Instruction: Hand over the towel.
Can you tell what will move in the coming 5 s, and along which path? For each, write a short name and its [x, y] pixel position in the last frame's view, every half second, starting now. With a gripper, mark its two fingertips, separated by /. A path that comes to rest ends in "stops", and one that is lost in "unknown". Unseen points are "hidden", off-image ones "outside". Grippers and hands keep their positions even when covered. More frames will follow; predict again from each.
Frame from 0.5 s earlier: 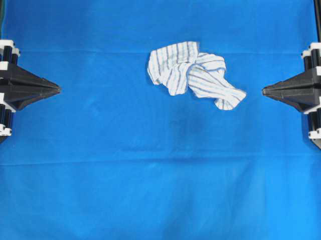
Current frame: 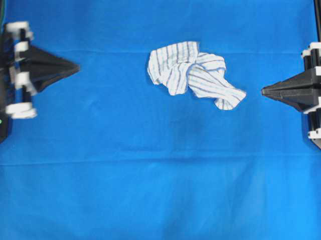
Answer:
white towel with blue stripes: [194, 74] [194, 74] [194, 74] [194, 74] [197, 75] [169, 89] [140, 106] [143, 106] [137, 105] [130, 104] [143, 101]
robot's left gripper: [73, 65]/[73, 68] [139, 34]/[147, 69] [171, 48]/[179, 79] [172, 55]/[179, 83] [174, 60]/[175, 63] [156, 69]/[156, 73] [133, 84]/[132, 88] [133, 84]/[133, 88] [135, 86]/[134, 90] [135, 88]/[134, 92] [135, 77]/[134, 103]
robot's right gripper: [260, 105]/[258, 93] [255, 108]/[254, 97] [251, 110]/[250, 99] [250, 111]/[249, 100] [250, 111]/[248, 100] [250, 111]/[249, 99] [249, 110]/[248, 99] [218, 126]/[215, 86] [136, 132]/[136, 91] [124, 120]/[124, 102] [137, 116]/[138, 103]

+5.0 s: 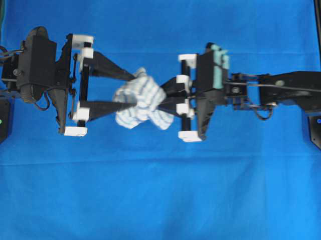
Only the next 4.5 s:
white towel with blue stripes: [143, 101] [151, 101] [159, 101] [165, 102] [165, 105] [165, 109] stops
robot's left gripper: [135, 77]/[133, 104] [91, 63]/[88, 108] [84, 65]/[81, 109] [91, 68]/[88, 111] [93, 70]/[90, 112] [92, 70]/[89, 113] [92, 70]/[89, 112] [92, 70]/[89, 112] [59, 72]/[56, 113] [37, 85]/[33, 121]
robot's right gripper: [138, 116]/[138, 103] [185, 113]/[185, 100] [186, 112]/[186, 100] [166, 110]/[167, 100] [165, 115]/[166, 106] [166, 122]/[170, 91] [189, 114]/[190, 74] [214, 110]/[214, 67] [267, 103]/[267, 59] [283, 118]/[281, 79]

